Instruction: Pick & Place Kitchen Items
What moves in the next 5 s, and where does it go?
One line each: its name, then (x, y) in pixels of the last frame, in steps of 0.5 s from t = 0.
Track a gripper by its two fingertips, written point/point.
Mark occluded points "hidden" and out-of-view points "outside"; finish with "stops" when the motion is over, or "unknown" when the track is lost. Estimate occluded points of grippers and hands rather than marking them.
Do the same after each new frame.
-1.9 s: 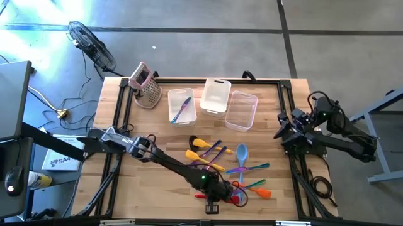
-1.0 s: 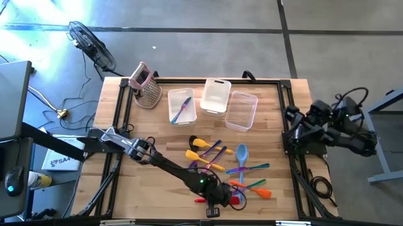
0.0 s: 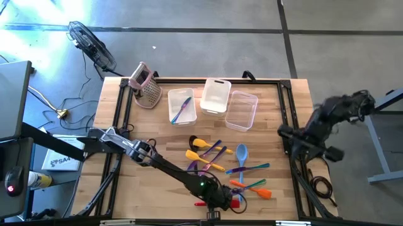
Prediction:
robot's right gripper: (299, 168)/(292, 164) (278, 175)/(276, 172) (267, 187)/(267, 187) (263, 209)/(263, 209) (260, 217)/(257, 207) outside/(246, 218) (244, 219)/(243, 208) (242, 221)/(242, 211) (238, 219)/(239, 209) (233, 221)/(233, 211) (234, 218)/(234, 218)

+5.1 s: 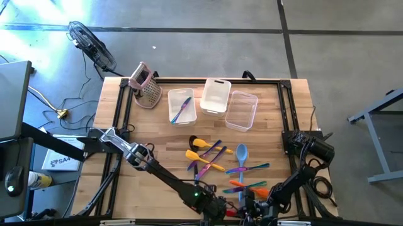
red silicone spatula: (219, 212) (224, 216) (230, 220) (240, 216) (254, 180) (266, 136) (256, 115) (248, 107) (247, 106) (246, 105) (245, 110)
robot's left gripper: (213, 206)/(213, 206) (213, 210)/(213, 215) (213, 216)/(214, 222) (213, 211)/(214, 219) (215, 189)/(217, 196) (202, 167)/(204, 174) (193, 122)/(197, 128) (187, 91)/(190, 98) (184, 83)/(186, 89) stops
robot's right gripper: (234, 219)/(234, 218) (236, 224)/(236, 224) (245, 225)/(245, 225) (256, 225)/(256, 225) (260, 179)/(260, 179) (267, 118)/(267, 118) (268, 117)/(268, 117) (258, 111)/(258, 111) (258, 109)/(258, 109) (254, 108)/(254, 108) (247, 110)/(248, 109)

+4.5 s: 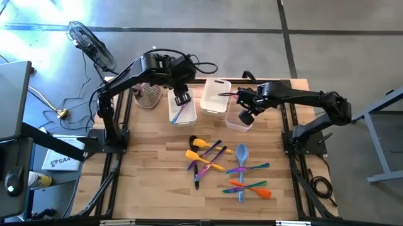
red silicone spatula: (246, 105) (245, 110) (243, 115) stops
robot's left gripper: (183, 81)/(186, 88) (184, 83)/(186, 89) (184, 83)/(186, 90) (186, 89)/(188, 95) (189, 101)/(191, 106) (189, 123)/(193, 129) (187, 157)/(191, 163) (187, 203)/(190, 211) (191, 207)/(194, 215) stops
robot's right gripper: (254, 108)/(254, 108) (247, 110)/(248, 109) (242, 112)/(246, 108) (247, 112)/(250, 107) (269, 126)/(268, 119) (279, 137)/(277, 131) (279, 149)/(276, 143) (271, 177)/(268, 170) (258, 189)/(256, 182) (241, 202)/(239, 195) (233, 201)/(231, 194)

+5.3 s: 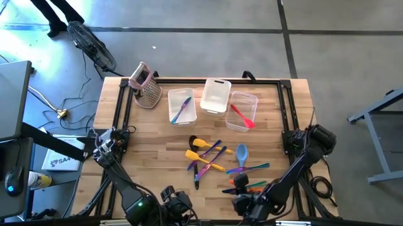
iridescent table knife: (244, 187) (244, 187) (244, 187) (244, 186) (244, 186) (244, 186) (244, 185) (246, 185) (250, 182) (253, 177) (255, 172)
robot's left gripper: (191, 207)/(194, 215) (191, 208)/(194, 215) (191, 208)/(194, 215) (191, 207)/(194, 215) (191, 207)/(194, 214) (191, 207)/(194, 214) (191, 207)/(194, 214) (191, 207)/(194, 214) (192, 204)/(196, 211) (193, 203)/(196, 210) (196, 199)/(199, 206)
robot's right gripper: (232, 201)/(231, 195) (231, 198)/(230, 192) (230, 196)/(228, 190) (230, 192)/(229, 186) (229, 192)/(228, 186) (229, 190)/(228, 184) (230, 189)/(230, 189) (233, 189)/(233, 189) (236, 186)/(236, 186) (239, 182)/(239, 182) (246, 174)/(246, 174)

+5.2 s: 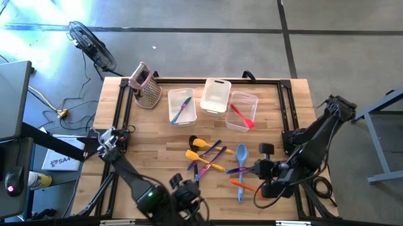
iridescent table knife: (256, 169) (258, 161) (259, 156) (258, 150) (256, 146) (254, 144) (254, 142) (253, 141) (252, 141) (251, 141) (249, 142)
robot's left gripper: (201, 191)/(205, 197) (226, 169)/(229, 176) (245, 154)/(247, 161) (251, 148)/(252, 155) (252, 148)/(252, 155) (251, 144)/(251, 151) (252, 140)/(253, 147) (253, 142)/(254, 145) (252, 144)/(252, 144) stops
robot's right gripper: (249, 170)/(249, 170) (256, 160)/(256, 160) (260, 156)/(260, 156) (259, 152)/(259, 152) (254, 144)/(254, 144) (252, 142)/(252, 142) (252, 142)/(252, 142) (252, 142)/(252, 142) (252, 142)/(252, 142) (253, 144)/(253, 144) (253, 147)/(251, 139)

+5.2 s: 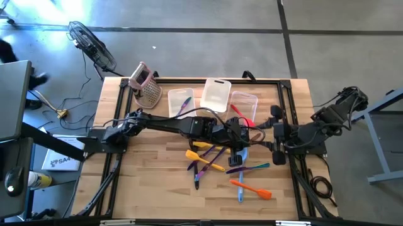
iridescent table knife: (248, 143) (237, 138) (212, 122) (193, 106) (188, 99) (182, 110) (178, 112) (179, 112) (180, 111) stops
robot's left gripper: (250, 144)/(250, 144) (242, 137)/(243, 137) (211, 121)/(211, 121) (195, 106)/(195, 107) (186, 103)/(187, 103) (181, 116)/(181, 116) (177, 116)/(178, 117) (179, 119)/(179, 119) (178, 117)/(179, 117) (182, 114)/(183, 114) (182, 114)/(183, 114)
robot's right gripper: (251, 141)/(251, 130) (264, 139)/(262, 127) (275, 138)/(272, 127) (273, 136)/(271, 125) (272, 130)/(272, 120) (272, 127)/(272, 117) (271, 126)/(272, 117) stops

